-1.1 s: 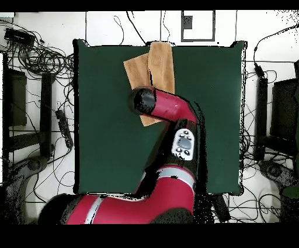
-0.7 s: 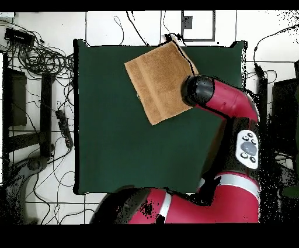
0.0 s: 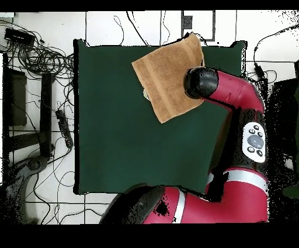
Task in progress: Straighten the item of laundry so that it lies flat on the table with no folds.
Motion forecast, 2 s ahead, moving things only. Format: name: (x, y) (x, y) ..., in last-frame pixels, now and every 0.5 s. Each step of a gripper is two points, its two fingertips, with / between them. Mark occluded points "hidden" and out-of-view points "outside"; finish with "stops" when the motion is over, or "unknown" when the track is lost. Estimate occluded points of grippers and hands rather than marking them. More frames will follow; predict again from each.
gripper: (199, 76)/(205, 78) (198, 70)/(208, 72) (199, 68)/(209, 70) (197, 68)/(206, 70) (195, 68)/(205, 70)

